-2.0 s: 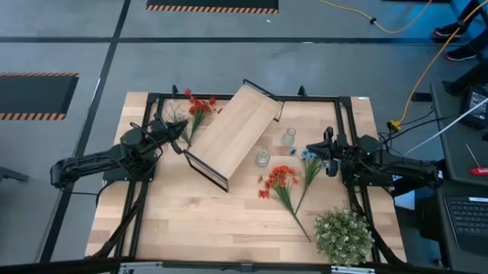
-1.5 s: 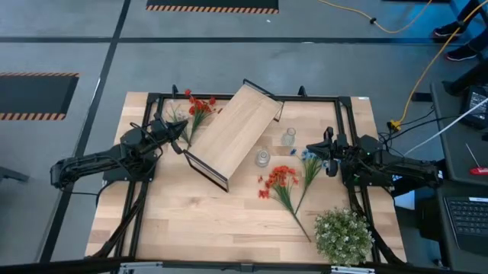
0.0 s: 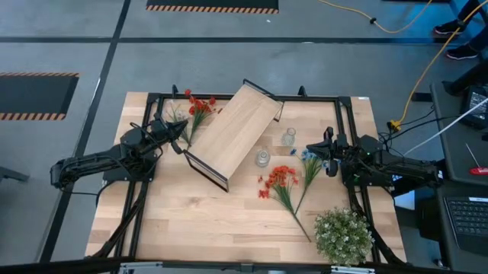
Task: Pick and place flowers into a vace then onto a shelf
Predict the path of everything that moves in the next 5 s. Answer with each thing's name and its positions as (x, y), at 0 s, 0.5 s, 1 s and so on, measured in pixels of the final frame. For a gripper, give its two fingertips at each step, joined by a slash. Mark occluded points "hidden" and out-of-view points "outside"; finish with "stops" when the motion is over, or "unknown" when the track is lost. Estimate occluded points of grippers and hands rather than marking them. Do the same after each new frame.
robot's left gripper: (188, 121)/(188, 122) (188, 121)/(188, 122) (188, 121)/(188, 122) (188, 121)/(188, 122) (187, 120)/(187, 121) (187, 121)/(187, 121) (187, 120)/(187, 120) (192, 138)/(192, 138) (192, 137)/(192, 137) (192, 137)/(192, 137) (191, 133)/(191, 134)
robot's right gripper: (307, 147)/(307, 147) (307, 147)/(307, 147) (307, 147)/(307, 147) (307, 147)/(307, 147) (307, 147)/(307, 147) (307, 147)/(307, 147) (307, 148)/(307, 147) (306, 145)/(306, 145) (303, 150)/(303, 150) (302, 159)/(302, 159) (301, 181)/(301, 181)

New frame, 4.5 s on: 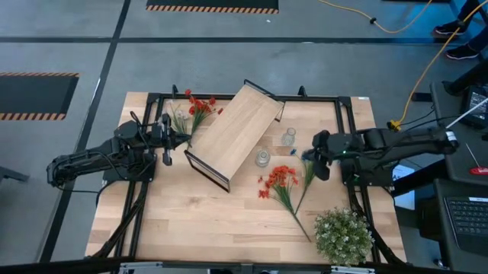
robot's right gripper: (302, 159)/(302, 159) (301, 181)/(301, 181) (296, 192)/(296, 192) (299, 200)/(299, 200) (297, 201)/(297, 200) (296, 200)/(296, 199) (294, 201)/(296, 195) (291, 204)/(297, 194) (288, 209)/(294, 199) (286, 211)/(293, 201) (288, 210)/(292, 203)

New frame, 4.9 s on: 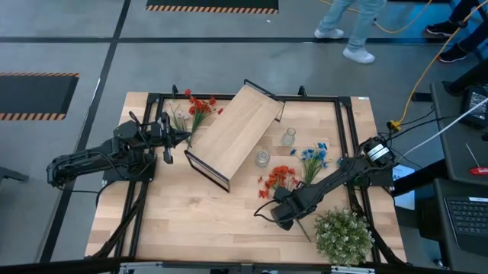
orange flower bunch: (282, 190) (277, 192) (273, 195) (270, 185) (267, 163) (274, 139) (288, 118) (296, 107) (298, 104) (297, 107) (291, 111)
robot's right gripper: (288, 210)/(293, 202) (291, 208)/(291, 208) (288, 210)/(289, 210) (286, 201)/(287, 201) (279, 180)/(280, 179) (280, 149)/(280, 148) (289, 128)/(289, 128) (294, 119)/(294, 119) (294, 115)/(294, 115) (293, 119)/(293, 119) (288, 123)/(288, 123)

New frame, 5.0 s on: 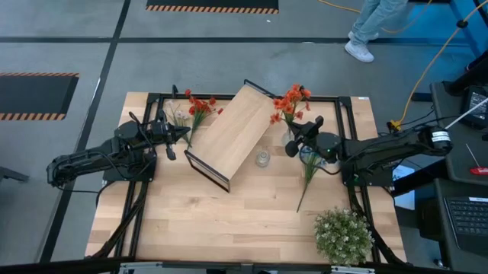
robot's right gripper: (288, 123)/(288, 123) (287, 124)/(287, 124) (286, 125)/(287, 125) (284, 127)/(289, 123) (281, 127)/(288, 122) (285, 130)/(291, 125) (282, 142)/(288, 137) (286, 147)/(292, 143) (295, 165)/(296, 165) (305, 175)/(305, 175) (308, 174)/(309, 174)

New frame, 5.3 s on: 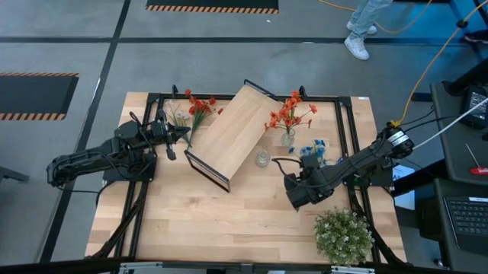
blue flower bunch: (310, 165) (310, 165) (310, 165) (310, 165) (310, 165) (310, 165) (310, 166) (307, 166) (303, 164) (301, 156) (296, 144)
robot's right gripper: (308, 176)/(310, 176) (301, 182)/(312, 180) (302, 180)/(315, 180) (301, 178)/(313, 180) (304, 175)/(315, 177) (303, 175)/(314, 177) (306, 177)/(309, 178) (305, 180)/(306, 180) (301, 182)/(301, 182) (301, 176)/(302, 176) (295, 165)/(295, 165)

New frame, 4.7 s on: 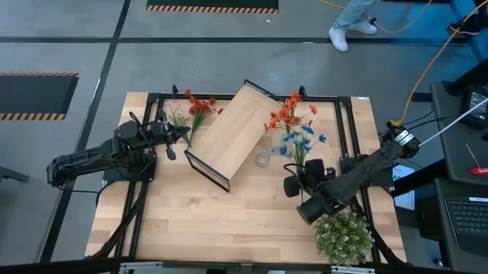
blue flower bunch: (298, 152) (294, 139) (297, 139) (298, 129) (298, 123) (314, 112) (310, 124) (306, 134) (312, 132) (309, 127) (304, 121)
robot's right gripper: (299, 171)/(299, 171) (293, 157)/(293, 157) (293, 150)/(293, 149) (294, 138)/(294, 138) (297, 136)/(297, 136) (319, 122)/(319, 122) (305, 142)/(305, 142) (303, 139)/(303, 139) (304, 136)/(304, 136) (297, 128)/(297, 128) (295, 122)/(295, 122)

